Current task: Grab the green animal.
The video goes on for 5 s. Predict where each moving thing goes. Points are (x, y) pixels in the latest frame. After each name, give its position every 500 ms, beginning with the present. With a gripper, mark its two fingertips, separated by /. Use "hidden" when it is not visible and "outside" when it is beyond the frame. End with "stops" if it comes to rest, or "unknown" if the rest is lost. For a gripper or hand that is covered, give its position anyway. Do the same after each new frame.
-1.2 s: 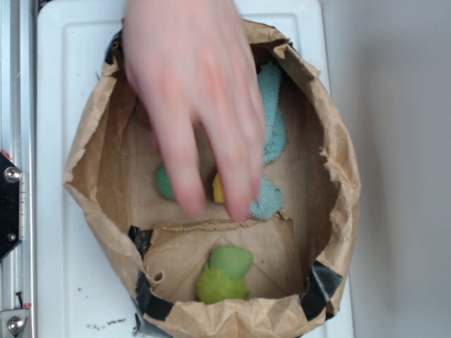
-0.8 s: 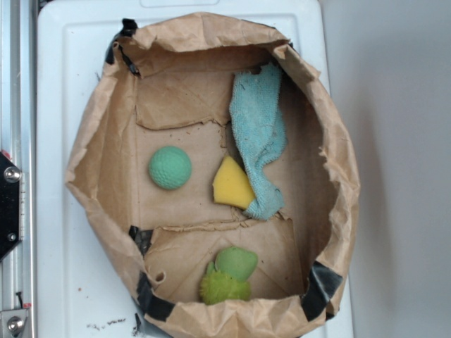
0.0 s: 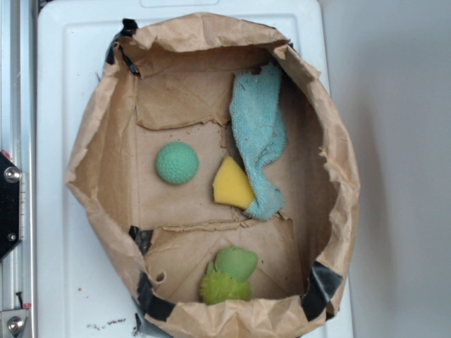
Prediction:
green plush animal: (228, 277) (228, 277) (228, 277) (228, 277) (228, 277) (228, 277) (228, 277) (229, 276) (238, 275) (244, 279) (263, 265)
black robot gripper: outside outside outside (173, 175)/(271, 173) (179, 210)/(269, 213) (185, 245)/(267, 253) (192, 265)/(267, 276) (202, 263)/(268, 274) (222, 263)/(262, 269) (233, 269)/(266, 270) (245, 248)/(288, 248)

